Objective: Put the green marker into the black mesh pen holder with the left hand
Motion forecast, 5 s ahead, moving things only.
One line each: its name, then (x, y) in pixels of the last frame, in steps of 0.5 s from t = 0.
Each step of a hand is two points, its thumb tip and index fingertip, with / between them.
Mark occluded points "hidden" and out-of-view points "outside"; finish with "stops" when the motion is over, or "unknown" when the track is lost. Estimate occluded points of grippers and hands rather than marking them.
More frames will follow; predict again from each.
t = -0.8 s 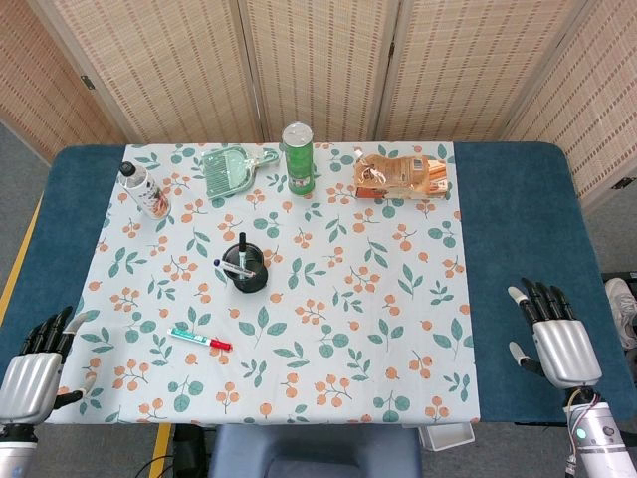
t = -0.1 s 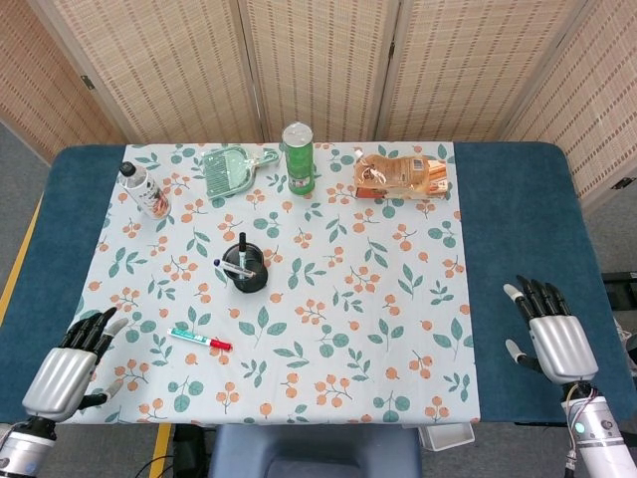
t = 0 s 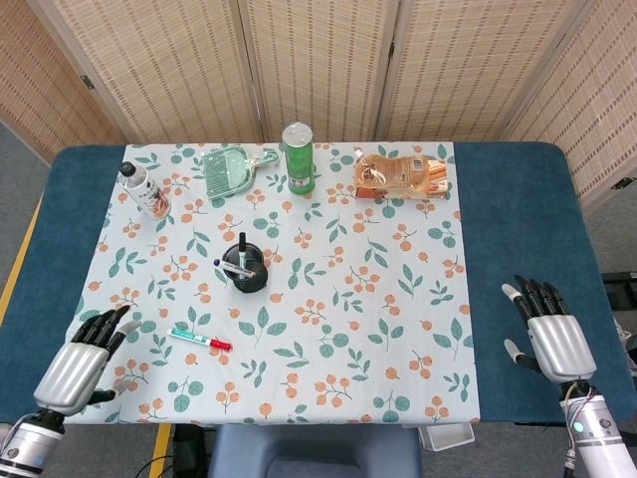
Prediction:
green marker with red cap: (200, 340) (200, 340) (200, 340) (200, 340) (200, 340) (201, 335) (198, 334) (195, 331) (190, 310) (169, 280) (156, 269)
left robot hand: (129, 382)/(138, 323) (168, 372)/(185, 321) (197, 361)/(219, 319) (208, 352)/(227, 318) (214, 351)/(228, 324) (218, 345)/(227, 329) (213, 346)/(219, 333) (201, 339)/(205, 329) (185, 309)/(187, 300) (163, 279)/(162, 270) (146, 270)/(146, 260)
right robot hand: (506, 342)/(504, 286) (513, 340)/(513, 284) (522, 337)/(524, 282) (529, 334)/(533, 279) (533, 334)/(537, 278) (534, 333)/(538, 277) (533, 334)/(536, 277) (530, 336)/(532, 279) (530, 337)/(532, 281) (525, 338)/(527, 282) (515, 337)/(515, 281)

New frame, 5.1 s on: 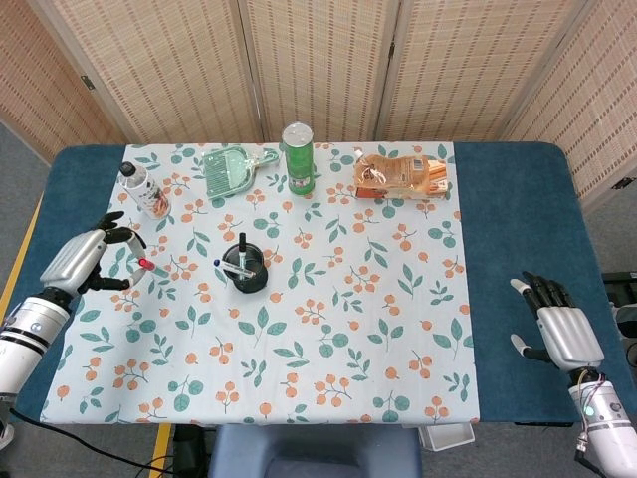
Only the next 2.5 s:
green marker with red cap: (153, 268) (175, 262) (230, 261) (248, 256) (246, 260) (248, 269)
left robot hand: (143, 270)/(143, 259) (171, 262)/(172, 252) (227, 261)/(229, 252) (243, 254)/(246, 245) (233, 253)/(242, 233) (219, 268)/(232, 217)
right robot hand: (513, 337)/(513, 281) (521, 340)/(523, 283) (526, 338)/(528, 281) (532, 335)/(536, 279) stops

